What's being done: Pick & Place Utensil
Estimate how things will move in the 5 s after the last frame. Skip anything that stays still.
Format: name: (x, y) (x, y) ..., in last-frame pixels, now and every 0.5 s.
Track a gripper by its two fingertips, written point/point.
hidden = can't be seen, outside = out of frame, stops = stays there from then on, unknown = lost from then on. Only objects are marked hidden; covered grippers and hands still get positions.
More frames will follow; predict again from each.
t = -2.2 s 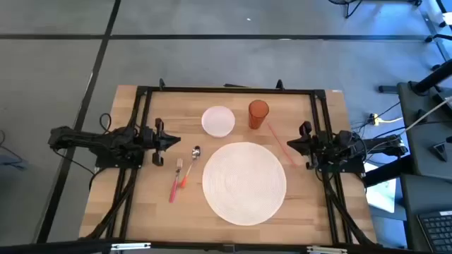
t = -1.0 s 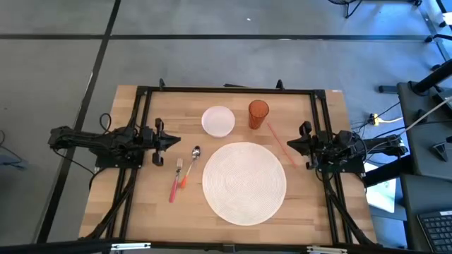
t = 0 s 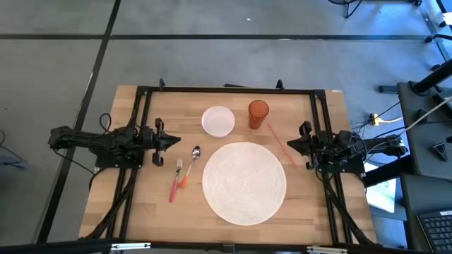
white bowl: (218, 121) (218, 121) (218, 121) (218, 121) (218, 121) (218, 121) (218, 121) (218, 121) (218, 121) (220, 120) (230, 131)
robot's left gripper: (181, 139)/(181, 140) (181, 139)/(181, 140) (181, 139)/(181, 140) (179, 137)/(179, 138) (176, 120)/(176, 120) (206, 119)/(206, 120) (225, 133)/(226, 138) (221, 130)/(224, 139) (220, 128)/(222, 137) (222, 136)/(222, 136) (234, 155)/(234, 155)

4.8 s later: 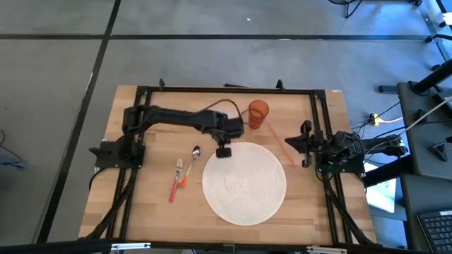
white bowl: (223, 118) (240, 150) (243, 171) (246, 181) stops
robot's left gripper: (228, 141)/(228, 141) (236, 170)/(236, 170) (240, 193)/(240, 193) (240, 199)/(240, 199) (244, 196)/(243, 202) (230, 169)/(230, 169) (193, 145)/(193, 145) (186, 141)/(186, 141) (185, 132)/(185, 132) (184, 127)/(184, 127) (181, 119)/(181, 120)
robot's right gripper: (286, 141)/(286, 140) (286, 139)/(286, 139) (286, 139)/(286, 139) (285, 140)/(285, 139) (285, 140)/(285, 139) (285, 141)/(285, 140) (285, 143)/(285, 142) (284, 144)/(284, 143) (286, 136)/(286, 136) (289, 117)/(289, 117) (266, 113)/(266, 112)

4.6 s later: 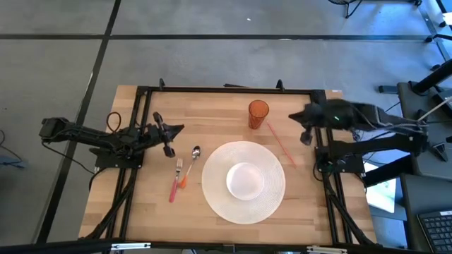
translucent red cup: (258, 114) (258, 114) (258, 114) (257, 114) (260, 111) hidden hidden hidden (270, 160) stops
robot's right gripper: (286, 116)/(286, 116) (262, 118)/(262, 116) (259, 120)/(258, 111) (259, 120)/(259, 111) (260, 117)/(260, 116) (280, 131)/(280, 130) (276, 156)/(275, 156) (272, 163)/(272, 163) (270, 165)/(269, 162) (271, 170)/(270, 163) (271, 173)/(268, 164)

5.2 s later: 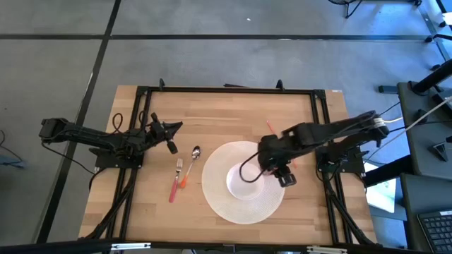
pink straw: (282, 145) (282, 145) (282, 145) (282, 145) (282, 145) (281, 143) (280, 136) (278, 122) (270, 112) (268, 112) (277, 108)
robot's right gripper: (270, 173)/(266, 163) (285, 125)/(286, 121) (290, 145)/(291, 143) (289, 153)/(294, 149) (284, 159)/(289, 154) (288, 159)/(291, 156) (289, 152)/(289, 152) (290, 127)/(290, 127) (292, 116)/(292, 116) (289, 102)/(289, 102) (306, 92)/(306, 92)

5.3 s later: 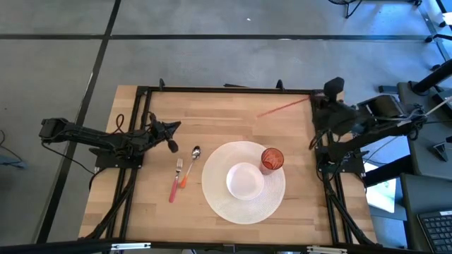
pink straw: (284, 107) (266, 126) (277, 137) (263, 144) (249, 152) (241, 156) stops
robot's left gripper: (181, 123)/(181, 123) (180, 120)/(180, 120) (182, 122)/(182, 123) (182, 122)/(182, 122) (182, 122)/(182, 122) (182, 122)/(182, 122) (183, 124)/(183, 124) (198, 137)/(198, 137) (217, 158)/(217, 159) (221, 164)/(222, 172) (220, 163)/(220, 171)
robot's right gripper: (309, 97)/(309, 97) (276, 136)/(276, 136) (273, 148)/(273, 148) (271, 153)/(271, 153) (269, 157)/(269, 152) (269, 158)/(269, 151) (283, 141)/(283, 138) (291, 138)/(291, 138) (291, 145)/(291, 145) stops

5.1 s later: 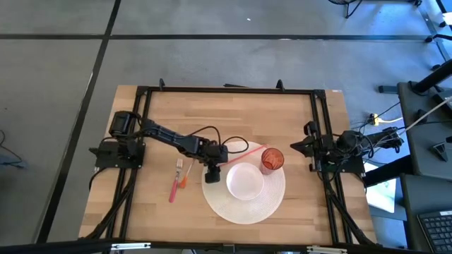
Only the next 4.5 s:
pink straw: (242, 156) (238, 159) (234, 157) (229, 150) (237, 134) (245, 122) (247, 133) (254, 148) (258, 146) (261, 146)
robot's left gripper: (220, 163)/(220, 171) (220, 165)/(220, 167) (220, 162)/(220, 162) (221, 157)/(221, 157) (213, 128)/(213, 128) (219, 105)/(219, 105) (226, 117)/(226, 117) (231, 126)/(231, 126) (248, 130)/(248, 130) (252, 134)/(252, 134)

